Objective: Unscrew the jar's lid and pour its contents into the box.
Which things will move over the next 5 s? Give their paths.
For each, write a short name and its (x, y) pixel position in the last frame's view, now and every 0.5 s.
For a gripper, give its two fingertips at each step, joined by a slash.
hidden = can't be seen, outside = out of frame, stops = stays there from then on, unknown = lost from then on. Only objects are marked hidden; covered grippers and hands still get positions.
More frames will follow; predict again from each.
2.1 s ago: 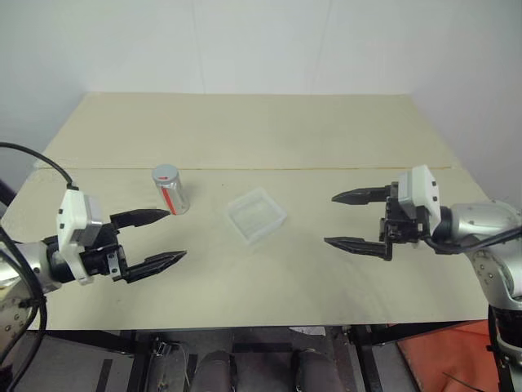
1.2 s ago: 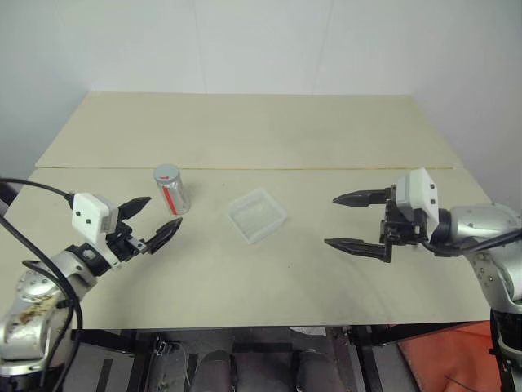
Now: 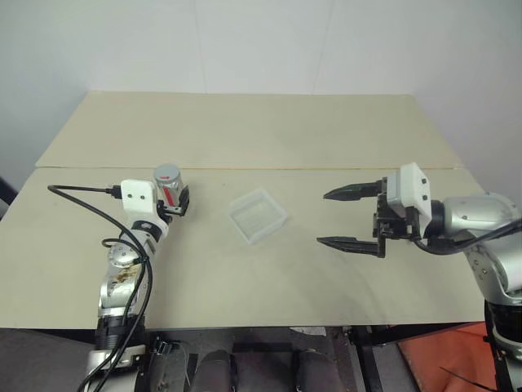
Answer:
silver jar with red stripe: (173, 194) (173, 193) (176, 190) (190, 181) (228, 179) (242, 190) (242, 195) (238, 210) (228, 224) (221, 208) (227, 196)
grey lid with red arrow: (166, 174) (167, 174) (171, 170) (185, 158) (223, 148) (242, 161) (241, 166) (237, 182) (226, 197) (217, 179) (224, 167)
left gripper: (153, 183)/(188, 186) (158, 176)/(192, 179) (166, 173)/(192, 178) (185, 163)/(207, 171) (239, 161)/(248, 177) (258, 175)/(264, 194) (258, 180)/(263, 199) (255, 196)/(257, 218) (248, 211)/(247, 235) (244, 190)/(241, 213) (244, 179)/(247, 198)
right gripper: (323, 197)/(316, 239) (318, 198)/(312, 239) (316, 197)/(311, 239) (302, 182)/(295, 224) (258, 136)/(239, 171) (243, 144)/(221, 172) (238, 152)/(221, 177) (223, 169)/(222, 196) (216, 183)/(230, 217) (237, 158)/(234, 195) (227, 141)/(206, 174)

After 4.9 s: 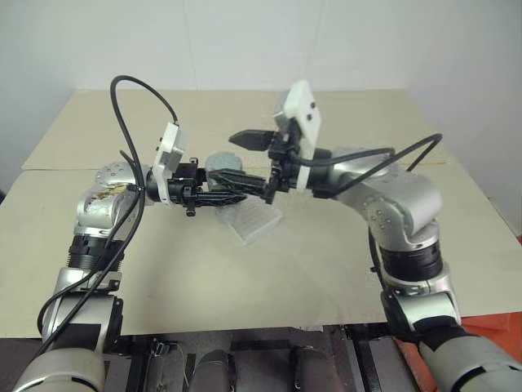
silver jar with red stripe: (227, 195) (227, 198) (219, 203) (212, 208) (223, 194) (229, 198) (227, 200) (214, 201) (215, 202) (228, 198) (226, 199)
grey lid with red arrow: (223, 166) (224, 170) (216, 176) (208, 180) (219, 167) (226, 171) (223, 172) (210, 173) (211, 174) (224, 171) (223, 171)
left gripper: (244, 179)/(247, 197) (245, 181)/(248, 201) (238, 186)/(239, 207) (234, 190)/(233, 212) (237, 177)/(241, 198) (245, 181)/(249, 202) (243, 182)/(245, 203) (233, 182)/(235, 203) (235, 183)/(237, 203) (245, 180)/(246, 201) (243, 181)/(246, 202)
right gripper: (228, 139)/(208, 173) (221, 148)/(200, 180) (228, 158)/(209, 190) (272, 149)/(251, 173) (237, 149)/(219, 184) (218, 152)/(197, 183) (223, 152)/(201, 182) (250, 149)/(232, 176) (263, 154)/(245, 183) (219, 153)/(200, 185) (219, 152)/(198, 181)

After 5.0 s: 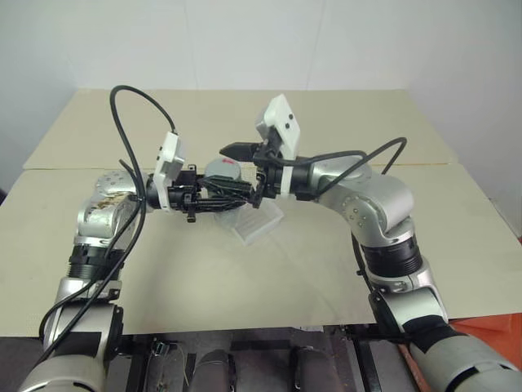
silver jar with red stripe: (226, 199) (218, 200) (212, 203) (211, 203) (215, 200) stops
grey lid with red arrow: (223, 171) (215, 173) (207, 175) (206, 174) (212, 171) stops
left gripper: (243, 181)/(246, 202) (236, 182)/(239, 203) (231, 184)/(233, 204) (230, 185)/(232, 204) (234, 182)/(237, 203) stops
right gripper: (219, 152)/(198, 181) (226, 153)/(207, 182) (248, 150)/(228, 178) (250, 158)/(234, 189) (223, 150)/(204, 181) (215, 150)/(196, 182) (210, 151)/(190, 184) (207, 155)/(191, 182) (205, 160)/(195, 177) (200, 166)/(193, 179) (197, 171)/(192, 185)

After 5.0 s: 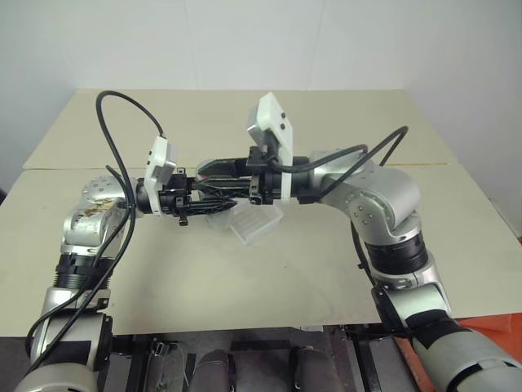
silver jar with red stripe: (216, 201) (218, 201) (217, 200) (216, 199) (214, 206) (207, 201) (212, 185) (233, 154) (254, 167) (253, 145) (217, 149)
grey lid with red arrow: (214, 172) (215, 171) (214, 171) (212, 169) (217, 158) (290, 176) (320, 202) (324, 208) stops
left gripper: (235, 183)/(237, 203) (237, 184)/(240, 204) (236, 182)/(238, 202) (235, 181)/(238, 201) (232, 192)/(235, 211) (224, 187)/(228, 205) (226, 175)/(232, 198) (246, 148)/(254, 157) (266, 170)/(272, 176) (267, 147)/(274, 151) (209, 139)/(231, 156)
right gripper: (197, 171)/(192, 185) (205, 160)/(198, 173) (212, 154)/(197, 187) (212, 155)/(196, 184) (216, 146)/(202, 172) (287, 169)/(276, 184) (323, 183)/(307, 205) (312, 179)/(304, 210) (303, 177)/(294, 210) (301, 176)/(292, 208) (295, 170)/(285, 201)

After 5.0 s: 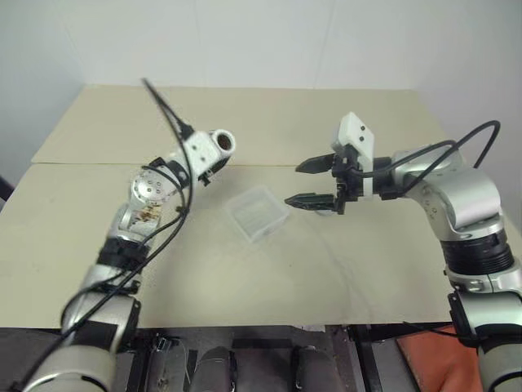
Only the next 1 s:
silver jar with red stripe: (217, 149) (196, 171) (192, 182)
left gripper: (209, 139)/(231, 156) (184, 158)/(210, 164) (178, 177)/(213, 182)

